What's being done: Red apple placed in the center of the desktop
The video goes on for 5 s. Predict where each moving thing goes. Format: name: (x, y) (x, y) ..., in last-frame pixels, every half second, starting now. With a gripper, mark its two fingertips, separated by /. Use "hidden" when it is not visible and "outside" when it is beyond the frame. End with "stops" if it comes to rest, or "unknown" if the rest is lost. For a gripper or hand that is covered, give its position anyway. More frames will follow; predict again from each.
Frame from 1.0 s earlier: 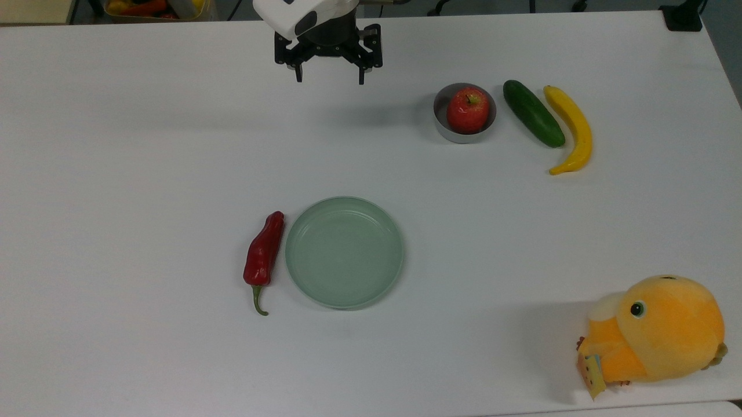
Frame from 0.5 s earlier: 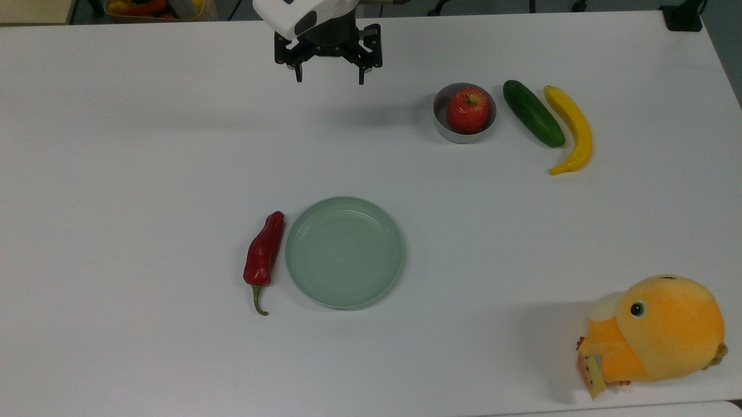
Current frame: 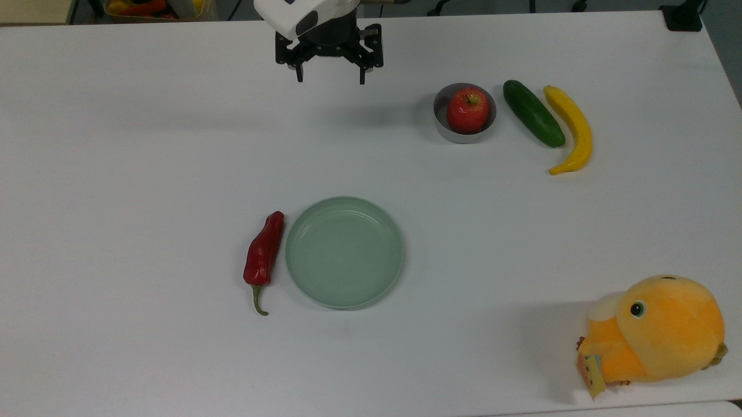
red apple: (468, 111) (468, 111) (468, 111) (468, 111) (468, 111) (468, 111) (470, 112) (472, 103) (436, 102) (338, 135) (298, 171)
gripper: (302, 77)/(359, 79) (321, 77)/(378, 76) (376, 71)/(430, 68) (432, 66)/(482, 61) (461, 92)/(508, 85) (460, 99)/(505, 92) (455, 109)/(499, 102) (459, 111)/(493, 106) (420, 95)/(459, 96) (316, 130)/(356, 137) (275, 167)/(313, 176)

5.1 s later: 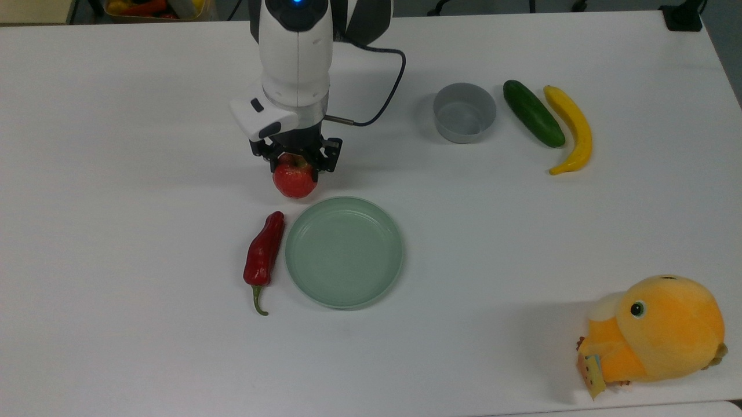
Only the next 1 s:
gripper: (276, 170)/(313, 178) (271, 170)/(321, 181) (280, 127)/(333, 138)

